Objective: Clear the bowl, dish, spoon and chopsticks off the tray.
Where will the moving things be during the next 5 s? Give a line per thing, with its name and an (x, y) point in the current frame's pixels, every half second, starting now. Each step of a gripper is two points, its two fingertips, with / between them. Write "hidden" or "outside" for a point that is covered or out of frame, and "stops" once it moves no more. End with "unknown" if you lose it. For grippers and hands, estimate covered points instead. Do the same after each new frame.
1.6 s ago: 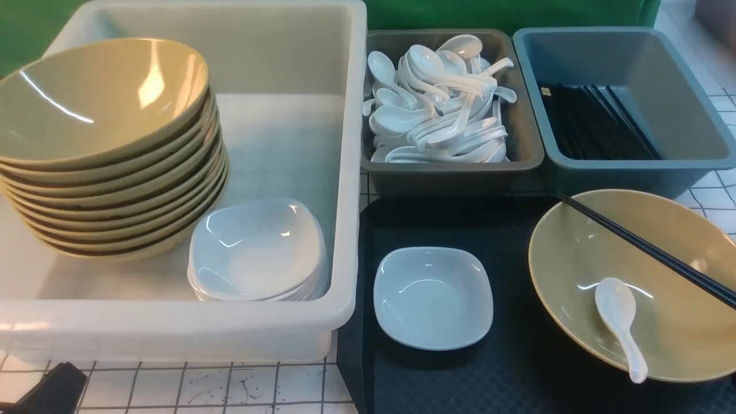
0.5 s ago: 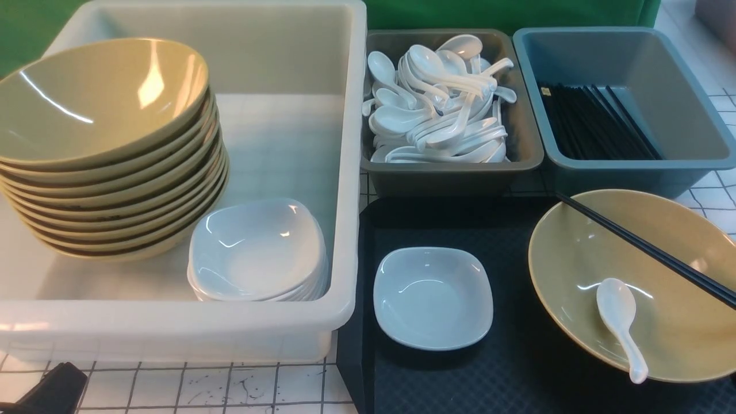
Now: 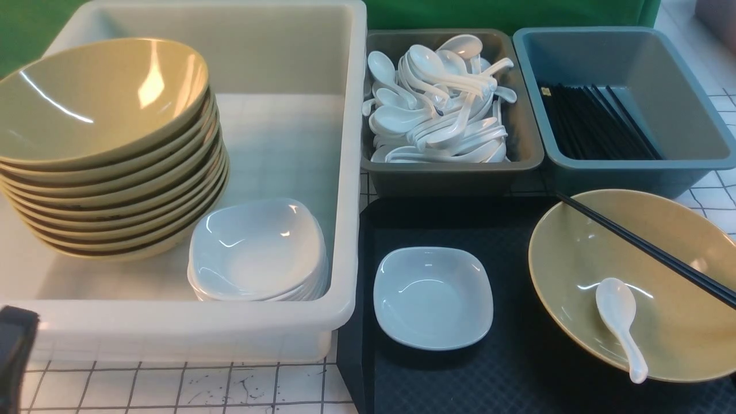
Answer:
black chopsticks: (653, 253) (653, 253) (653, 253) (653, 253) (653, 253) (653, 253) (653, 253) (671, 249) (700, 243) (657, 193) (597, 133)
robot's left gripper: (26, 315)/(26, 315) outside outside (138, 289)/(138, 289) (286, 322)/(286, 322) (327, 302)/(327, 302) (350, 292)/(350, 292) (351, 301)/(351, 301) (351, 260)/(351, 260) (365, 161)/(365, 161) (339, 104)/(339, 104)
robot's right gripper: outside outside outside outside (659, 269)/(669, 259) outside (698, 244)/outside (677, 263)/(709, 232) (705, 255)/(711, 249) (660, 69)/(669, 67) (620, 46)/(628, 46)

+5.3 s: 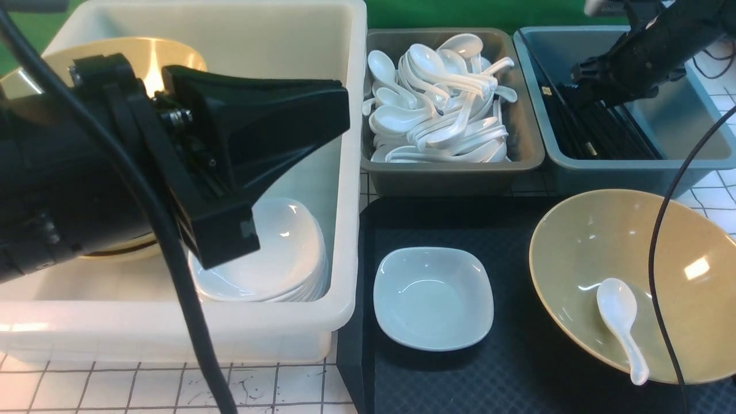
black chopsticks: (560, 97) (572, 119) stops
white soup spoon: (621, 324) (621, 324) (621, 324) (623, 320) (631, 300) (618, 225) (521, 104) (460, 56) (469, 63) stops
robot's left gripper: (339, 104)/(339, 104) (343, 175)/(343, 175) (336, 240)/(336, 240) (341, 239)/(341, 239) (341, 239)/(341, 239) (326, 199)/(326, 199) (266, 64)/(266, 64) (268, 66)/(268, 66) (317, 157)/(317, 157) (336, 248)/(336, 248) (330, 272)/(330, 272)
robot's right gripper: (602, 67)/(631, 68) (672, 14)/(688, 14) (660, 257)/(706, 265) (603, 296)/(655, 308) (612, 310)/(630, 311) (625, 180)/(639, 180) outside outside (515, 19)/(530, 13) (627, 23)/(630, 22) (654, 256)/(665, 248)

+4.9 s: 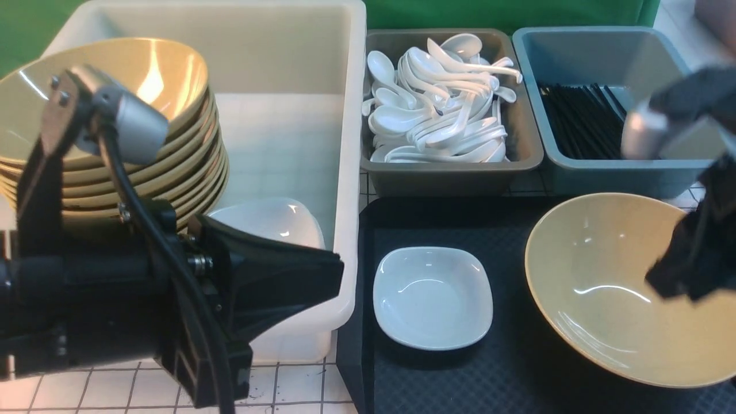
large tan bowl: (644, 290) (644, 290) (641, 283) (441, 207) (242, 132) (87, 70) (92, 73) (92, 82) (93, 92) stops
robot's left gripper: (332, 271)/(332, 271) (330, 266)/(330, 266) (332, 264)/(332, 264) (321, 249)/(321, 249) (14, 220)/(14, 220) outside outside outside (14, 293)/(15, 293) (210, 302)/(210, 302) (388, 301)/(388, 301)
robot's right gripper: (668, 225)/(673, 222) (575, 308)/(610, 265) (566, 326)/(580, 305) (611, 236)/(615, 231) outside (122, 43)/(122, 36) (108, 44)/(108, 29) (113, 57)/(111, 4) outside outside outside

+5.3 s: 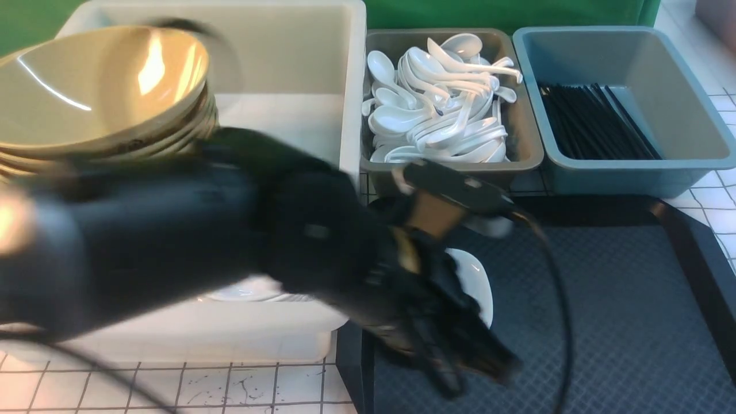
small white square dish: (434, 298) (434, 298) (435, 295) (455, 263) (484, 191) (278, 188) (253, 224) (253, 234) (255, 243) stops
robot's left gripper: (464, 340)/(464, 340) (468, 320)/(496, 350) (452, 302)/(476, 335) (501, 312)/(503, 315) (549, 225)/(550, 227) (323, 209)/(324, 210) (291, 231)/(293, 232) (284, 222)/(297, 230) (270, 209)/(309, 232) (290, 193)/(307, 196) (295, 347)/(295, 347)

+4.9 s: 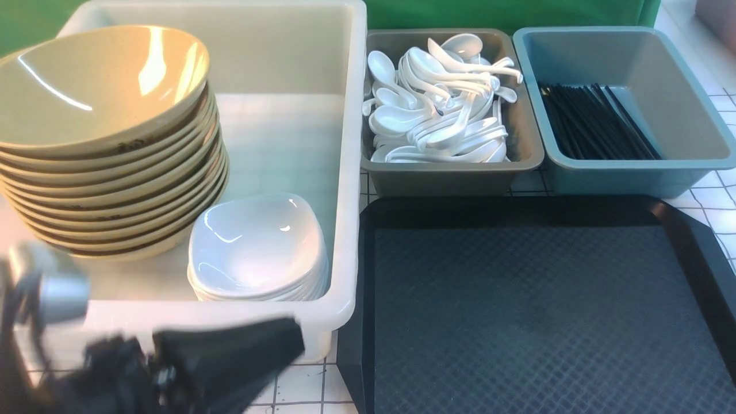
robot's left gripper: (296, 331)/(296, 331) (297, 375)/(297, 375) (297, 375)/(297, 375) (297, 375)/(297, 375) (297, 375)/(297, 375) (297, 375)/(297, 375) (297, 375)/(297, 375) (297, 375)/(297, 375) (297, 376)/(297, 376) (155, 315)/(155, 315) (9, 328)/(9, 328)

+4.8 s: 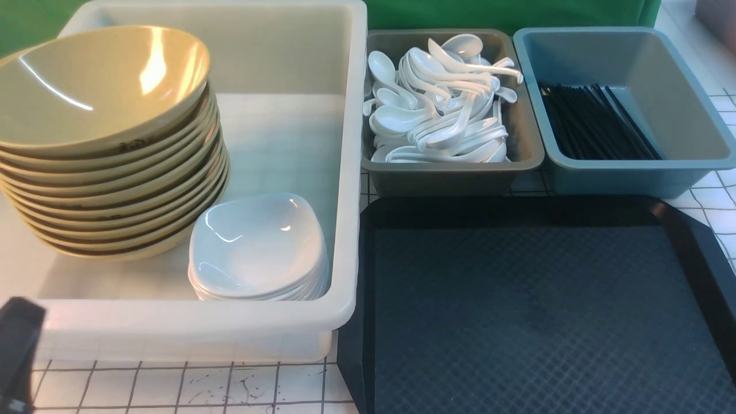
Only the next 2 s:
robot's left gripper: (39, 305)/(39, 305) (39, 361)/(39, 361) (66, 373)/(66, 373) (73, 374)/(73, 374) (73, 374)/(73, 374)

